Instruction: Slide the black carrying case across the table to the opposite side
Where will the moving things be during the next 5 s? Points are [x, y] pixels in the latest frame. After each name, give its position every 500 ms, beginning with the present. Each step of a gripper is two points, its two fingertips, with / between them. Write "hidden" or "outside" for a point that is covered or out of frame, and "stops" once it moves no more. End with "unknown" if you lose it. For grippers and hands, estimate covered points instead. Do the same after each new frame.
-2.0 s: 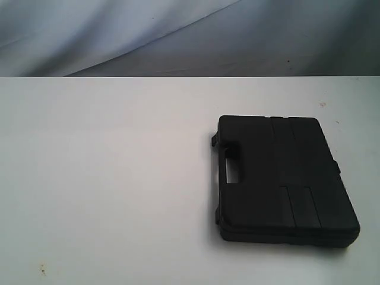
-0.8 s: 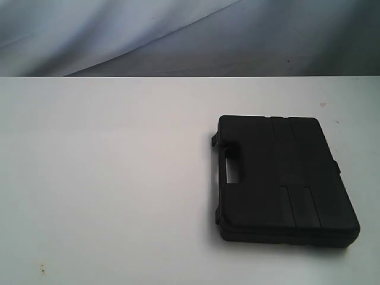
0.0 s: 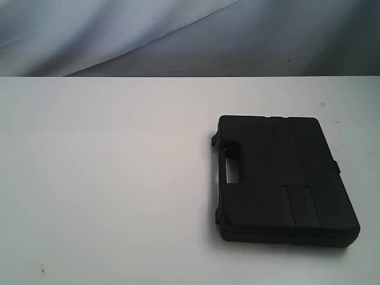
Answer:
black carrying case: [283, 181] [283, 181] [283, 181] [283, 181] [283, 181] [283, 181] [283, 181] [283, 181] [283, 181] [283, 181] [261, 179]
robot's right gripper: outside outside outside outside [269, 97]/[269, 97] [221, 138]/[221, 138] [216, 157]/[216, 157] [211, 149]/[212, 149] [206, 152]/[224, 153] [212, 173]/[230, 173] [212, 174]/[221, 175]

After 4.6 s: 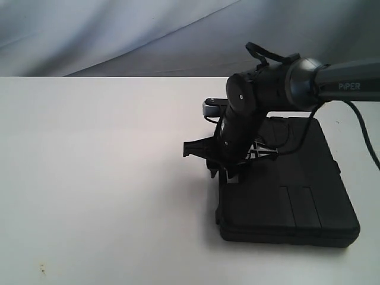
black carrying case: [283, 181] [255, 178] [228, 176] [205, 172] [205, 169] [207, 168] stops
robot's right gripper: [211, 175]/[228, 176] [209, 174]/[217, 175] [162, 171]/[171, 172] [135, 166]/[143, 167] [145, 162]/[153, 163] [146, 161]/[155, 162] [148, 155]/[163, 156] [144, 72]/[149, 69] outside outside outside

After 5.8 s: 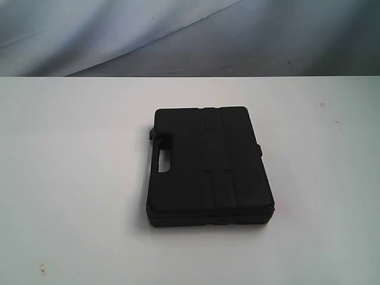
robot's left gripper: outside outside outside outside outside outside outside outside outside outside [73, 148]/[73, 148]

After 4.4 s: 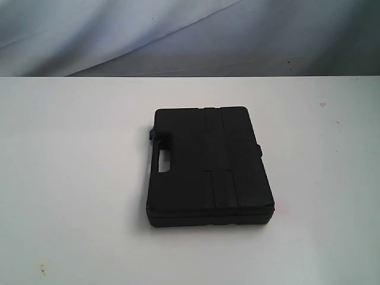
black carrying case: [209, 167] [209, 167] [209, 167] [209, 167] [209, 167] [209, 167] [209, 167] [201, 168] [191, 169] [174, 170] [115, 169]
robot's left gripper: outside [57, 138]/[57, 138] [123, 170]/[123, 170] [138, 169]/[138, 169] [153, 157]/[153, 157] [164, 150]/[165, 150] [147, 143]/[167, 142] [148, 165]/[168, 163] [157, 164]/[165, 163] [128, 160]/[136, 161] [72, 161]/[80, 161]

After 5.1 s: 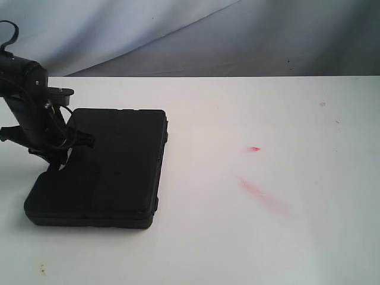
black carrying case: [103, 169] [97, 169] [94, 169] [92, 169] stops
robot's left gripper: [59, 162]/[67, 163] [52, 161]/[61, 162] [50, 161]/[58, 162] [48, 161]/[57, 162] [45, 161]/[54, 162] [45, 161]/[54, 162] [44, 161]/[55, 162] [43, 158]/[55, 160] [32, 109]/[43, 111] outside outside

